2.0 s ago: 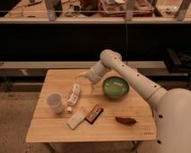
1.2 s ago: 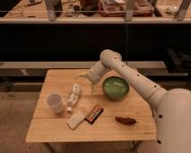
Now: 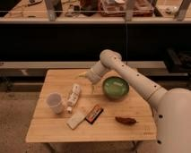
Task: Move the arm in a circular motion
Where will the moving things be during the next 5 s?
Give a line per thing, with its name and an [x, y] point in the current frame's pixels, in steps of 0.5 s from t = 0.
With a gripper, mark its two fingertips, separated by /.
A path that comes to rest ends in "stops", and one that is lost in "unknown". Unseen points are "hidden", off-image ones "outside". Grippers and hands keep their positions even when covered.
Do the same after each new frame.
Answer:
robot's right gripper: [90, 93]/[76, 79] [97, 88]/[79, 80] [98, 87]/[79, 80] [99, 81]/[80, 76] [107, 66]/[89, 60] [131, 72]/[115, 58] [138, 100]/[124, 82] [116, 106]/[99, 92] [95, 93]/[77, 84] [105, 75]/[88, 65] [126, 81]/[111, 67]

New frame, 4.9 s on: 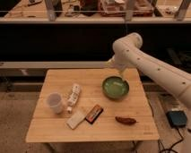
robot's right gripper: [121, 78]/[106, 65] [133, 101]/[119, 84] [113, 108]/[96, 95] [90, 98]/[72, 91] [99, 76]/[82, 68] [127, 71]/[113, 58] [132, 96]/[119, 79] [113, 121]/[96, 104] [91, 111]/[73, 101] [95, 81]/[78, 72] [123, 67]/[109, 55]

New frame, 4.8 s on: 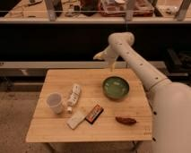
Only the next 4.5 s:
robot's right gripper: [111, 70]/[97, 59] [141, 70]/[129, 54] [144, 99]/[129, 82] [116, 119]/[96, 107] [85, 114]/[64, 108] [91, 82]/[73, 76] [119, 64]/[104, 52] [135, 76]/[121, 61] [123, 113]/[105, 100] [105, 120]/[84, 113]

